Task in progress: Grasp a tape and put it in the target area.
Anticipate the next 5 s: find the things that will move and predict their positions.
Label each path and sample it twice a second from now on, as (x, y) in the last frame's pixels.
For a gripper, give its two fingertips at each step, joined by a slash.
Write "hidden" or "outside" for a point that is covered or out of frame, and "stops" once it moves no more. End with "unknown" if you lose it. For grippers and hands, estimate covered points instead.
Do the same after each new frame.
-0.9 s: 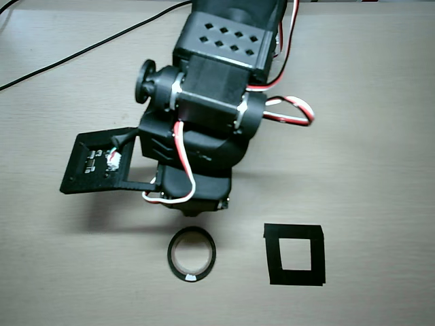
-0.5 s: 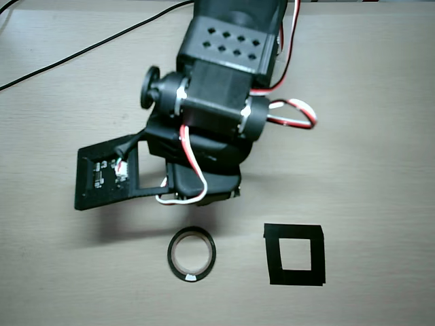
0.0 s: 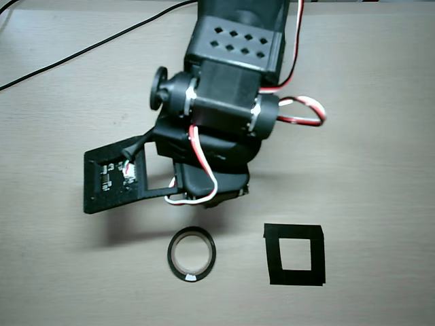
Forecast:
black robot gripper: (208, 206)/(214, 206) (214, 209)/(220, 208) (204, 229)/(214, 226) (188, 244)/(203, 238) (171, 249)/(192, 241) (172, 247)/(189, 242) (210, 248)/(218, 244) (265, 252)/(272, 245) (275, 253)/(282, 246) (284, 254)/(292, 247) (283, 256)/(298, 243)

